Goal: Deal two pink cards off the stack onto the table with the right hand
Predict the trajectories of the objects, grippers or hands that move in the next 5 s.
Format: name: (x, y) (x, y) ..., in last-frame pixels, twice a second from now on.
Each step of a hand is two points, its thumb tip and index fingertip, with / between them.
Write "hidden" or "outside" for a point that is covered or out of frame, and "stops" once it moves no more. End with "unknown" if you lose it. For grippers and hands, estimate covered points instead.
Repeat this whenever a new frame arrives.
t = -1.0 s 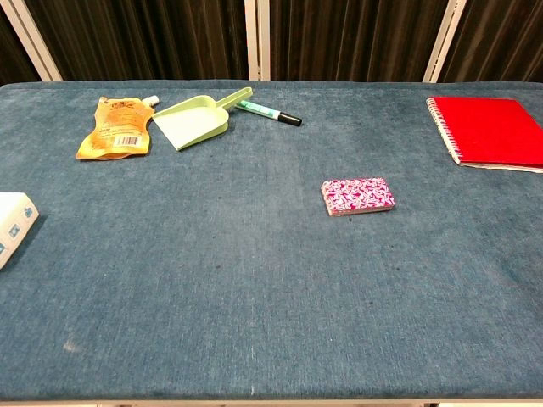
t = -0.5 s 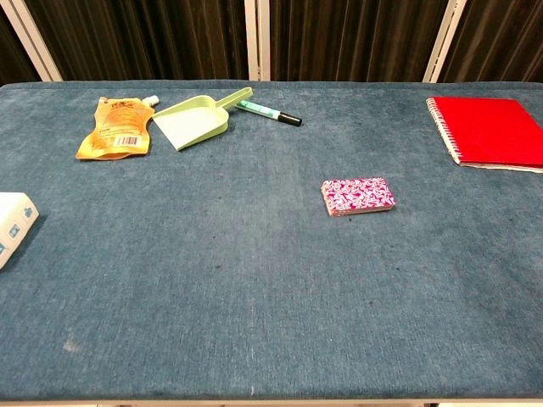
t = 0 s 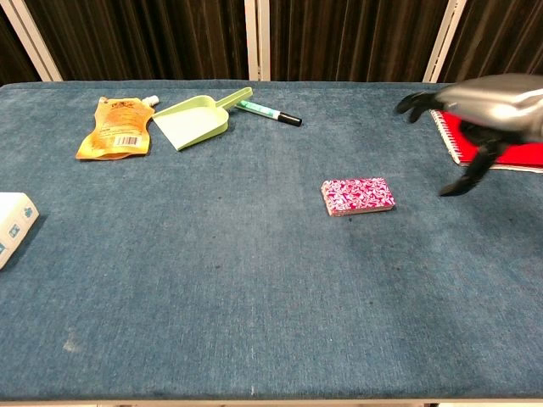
pink patterned card: (358, 195) (358, 195) (358, 195) (357, 195) (355, 188) (369, 178) (394, 238) (397, 255) stops
right robot hand: (440, 193)/(395, 111) (387, 210)/(356, 155) (366, 217)/(343, 177) (363, 217)/(344, 180) (362, 210)/(343, 173) (379, 199)/(355, 160) (408, 262)/(372, 220) (408, 276)/(357, 221) (430, 254)/(362, 168) (392, 212)/(355, 152) (372, 213)/(346, 170)

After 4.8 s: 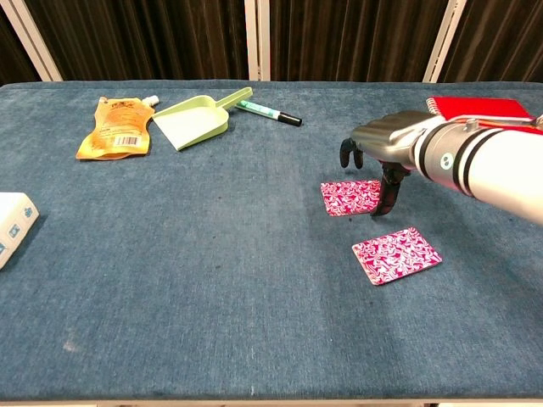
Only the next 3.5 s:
pink patterned card: (355, 198) (354, 197) (352, 195) (350, 194) (352, 187) (417, 161) (463, 188) (471, 203)
right robot hand: (372, 214)/(344, 166) (370, 212)/(349, 174) (369, 211)/(350, 178) (367, 210)/(348, 177) (368, 203)/(351, 170) (434, 179)/(416, 144) (482, 206)/(460, 172) (511, 195)/(477, 134)

